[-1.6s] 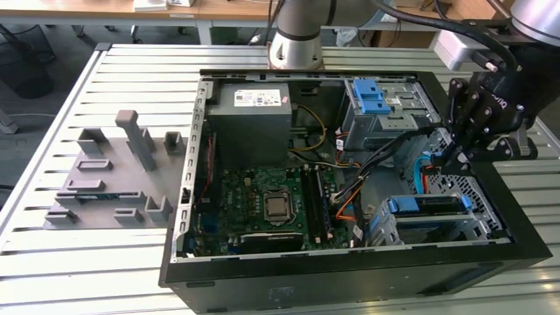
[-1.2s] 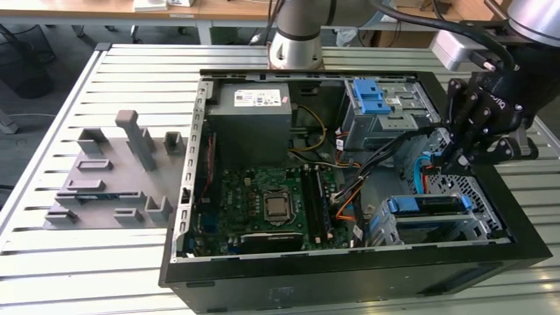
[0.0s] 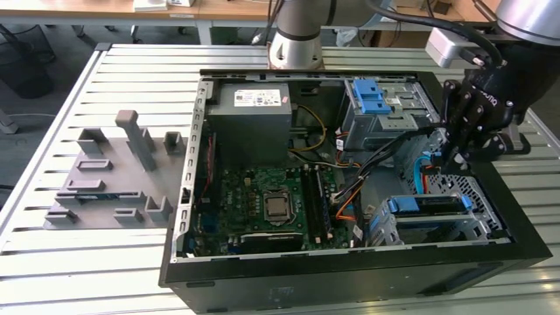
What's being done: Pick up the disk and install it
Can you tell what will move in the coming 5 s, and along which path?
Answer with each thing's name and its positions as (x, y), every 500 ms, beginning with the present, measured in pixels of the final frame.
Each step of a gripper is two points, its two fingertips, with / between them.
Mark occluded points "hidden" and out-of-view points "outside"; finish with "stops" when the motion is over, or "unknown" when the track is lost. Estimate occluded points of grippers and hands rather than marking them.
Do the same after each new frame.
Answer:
gripper: (442, 160)/(447, 168) (443, 164)/(449, 173) (445, 168)/(448, 172) (442, 164)/(444, 167) (441, 168)/(443, 172) (442, 177)/(444, 181) (440, 178)/(442, 182) (440, 184)/(443, 187) (441, 188)/(444, 192) stops

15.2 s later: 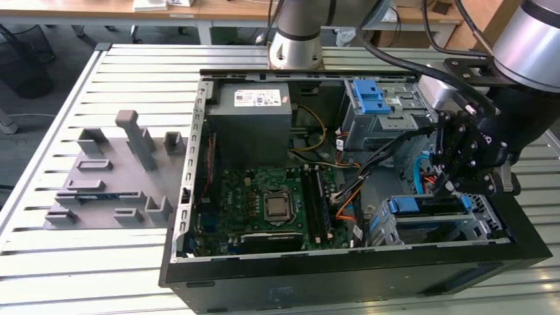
gripper: (437, 191)/(438, 192) (438, 190)/(438, 190) (444, 184)/(444, 184) (442, 182)/(442, 183) (438, 181)/(439, 181) (443, 174)/(443, 175) (444, 169)/(445, 170) (441, 163)/(441, 163) (438, 156)/(438, 157) (435, 153)/(436, 153) (434, 152)/(434, 152)

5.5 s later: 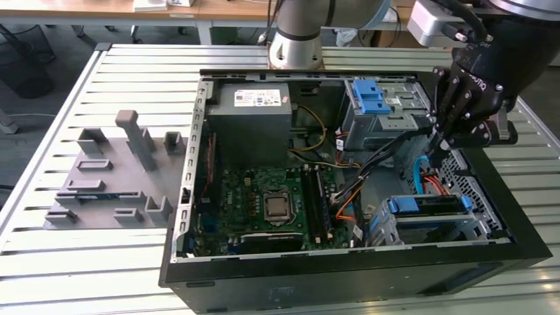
gripper: (432, 155)/(432, 155) (431, 157)/(431, 158) (430, 159)/(431, 159) (432, 157)/(432, 157) (433, 158)/(433, 158) (432, 157)/(435, 162) (432, 159)/(435, 164) (431, 161)/(434, 166) (430, 163)/(433, 167) stops

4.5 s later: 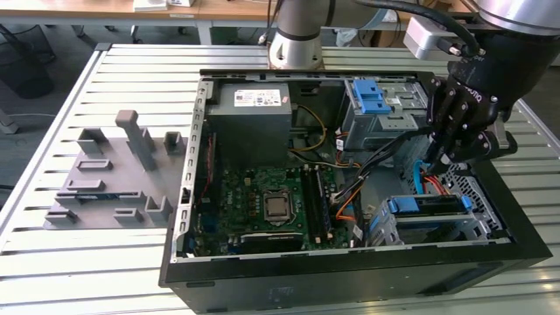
gripper: (429, 162)/(434, 170) (429, 162)/(434, 171) (431, 165)/(433, 169) (428, 159)/(430, 163) (424, 154)/(426, 158) (425, 161)/(427, 165) (427, 170)/(429, 174) (428, 173)/(430, 177) (426, 171)/(428, 175) (426, 174)/(427, 178) (427, 181)/(428, 185)

